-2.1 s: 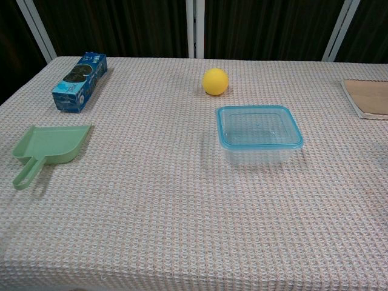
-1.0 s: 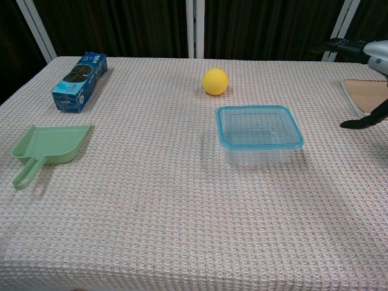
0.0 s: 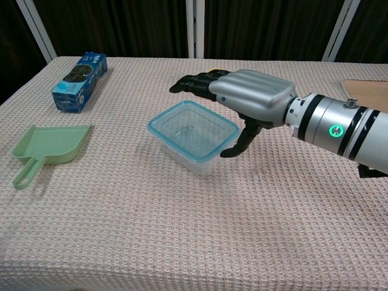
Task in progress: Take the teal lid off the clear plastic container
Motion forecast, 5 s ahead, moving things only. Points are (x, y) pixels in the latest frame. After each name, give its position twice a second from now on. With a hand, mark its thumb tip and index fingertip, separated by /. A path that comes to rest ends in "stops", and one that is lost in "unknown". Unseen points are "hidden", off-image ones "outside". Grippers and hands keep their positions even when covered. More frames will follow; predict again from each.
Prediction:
teal plastic lid: (193, 130) (193, 130) (196, 131) (220, 136) (272, 147) (283, 149) (283, 149) (256, 133) (249, 130) stops
clear plastic container: (193, 139) (193, 139) (196, 139) (220, 144) (270, 155) (281, 157) (281, 156) (255, 142) (248, 138) stops
left robot hand: outside outside outside outside outside outside outside outside outside (116, 135)/(173, 68) (168, 144)/(220, 86)
right robot hand: (221, 155)/(170, 91) (177, 151)/(124, 108) (153, 119)/(112, 108) (189, 119)/(154, 109) (264, 112)/(228, 100) (313, 145)/(258, 87) (320, 170)/(262, 103) (252, 162)/(201, 97) (271, 142)/(224, 69) outside outside

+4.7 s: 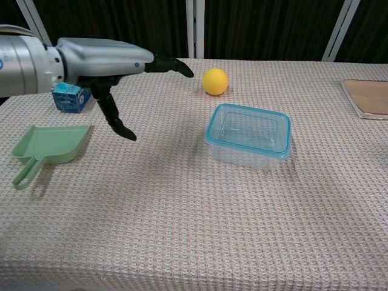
teal plastic lid: (249, 130) (249, 130) (249, 130) (249, 130) (251, 130) (232, 120) (219, 118) stops
clear plastic container: (248, 138) (248, 138) (248, 138) (248, 138) (249, 138) (231, 129) (219, 126) stops
left robot hand: (135, 139)/(192, 76) (190, 148)/(239, 93) (215, 151)/(255, 101) (219, 153)/(255, 105) (225, 154)/(257, 106) (211, 145)/(236, 98) (199, 143)/(222, 97) stops
right robot hand: outside outside outside outside outside (336, 145)/(301, 77) (284, 147)/(264, 107) (252, 148)/(241, 122) (247, 148)/(236, 122) (248, 146)/(236, 119) (248, 136)/(237, 109)

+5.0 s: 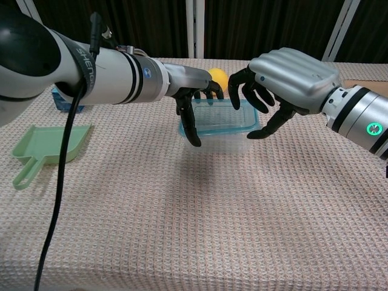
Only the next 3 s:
teal plastic lid: (219, 117) (219, 115) (221, 112) (226, 103) (244, 86) (290, 93) (303, 116)
clear plastic container: (218, 128) (218, 129) (219, 131) (215, 131) (208, 131) stops
left robot hand: (199, 145)/(221, 99) (199, 147)/(221, 101) (197, 147)/(222, 98) (187, 143)/(215, 90) (163, 128)/(192, 73) (109, 102)/(131, 40) outside
right robot hand: (248, 136)/(237, 109) (247, 131)/(235, 101) (241, 125)/(239, 109) (244, 116)/(250, 109) (264, 102)/(276, 96) (307, 109)/(297, 73) (359, 112)/(338, 40)

